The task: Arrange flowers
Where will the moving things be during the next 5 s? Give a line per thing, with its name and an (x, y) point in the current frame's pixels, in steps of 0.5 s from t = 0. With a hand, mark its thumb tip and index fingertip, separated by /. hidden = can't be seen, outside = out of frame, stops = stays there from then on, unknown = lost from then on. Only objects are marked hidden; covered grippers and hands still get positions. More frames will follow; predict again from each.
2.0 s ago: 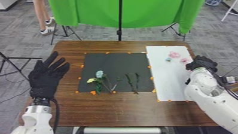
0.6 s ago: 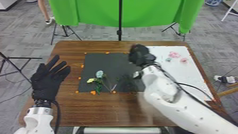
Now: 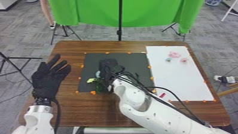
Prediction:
small blue flower bud: (168, 60) (168, 60) (168, 60) (168, 60) (168, 60) hidden hidden hidden hidden (145, 57) (129, 60)
right robot hand: (103, 78)/(102, 74) (103, 80)/(103, 76) (103, 81)/(102, 77) (103, 80)/(102, 76) (119, 55)/(125, 47) (135, 58)/(140, 51) (150, 61)/(154, 55) (165, 64)/(168, 59) (165, 64)/(168, 59) (150, 60)/(151, 56) (126, 66)/(126, 62)

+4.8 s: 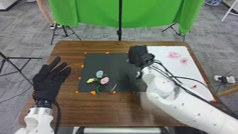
small blue flower bud: (129, 60) hidden hidden (113, 80) stops
small pink flower: (184, 60) (184, 60) (184, 60) (184, 60) (184, 60) hidden hidden hidden (134, 61) hidden (132, 74)
right robot hand: (130, 62)/(131, 58) (120, 72)/(120, 68) (112, 78)/(113, 74) (122, 68)/(125, 60) (166, 55)/(168, 50) (181, 61)/(182, 57) (174, 59)/(174, 56) (156, 55)/(157, 52) (132, 67)/(132, 62) (129, 74)/(129, 70) (129, 73)/(132, 67)

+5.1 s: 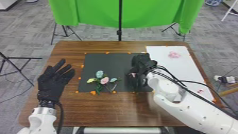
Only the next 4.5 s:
large pink blossom: (174, 55) (174, 55) (174, 55) hidden hidden hidden hidden (141, 80) stops
left robot hand: (65, 81)/(74, 70) (65, 81)/(74, 71) (69, 80)/(78, 70) (70, 78)/(79, 68) (69, 80)/(78, 70) (67, 82)/(77, 72) stops
right robot hand: (129, 73)/(133, 66) (142, 61)/(145, 54) (168, 54)/(172, 49) (168, 60)/(169, 55) (171, 61)/(173, 57) (156, 59)/(157, 55) (147, 70)/(150, 66) (139, 81)/(142, 76) (157, 64)/(153, 52) (155, 67)/(153, 63)

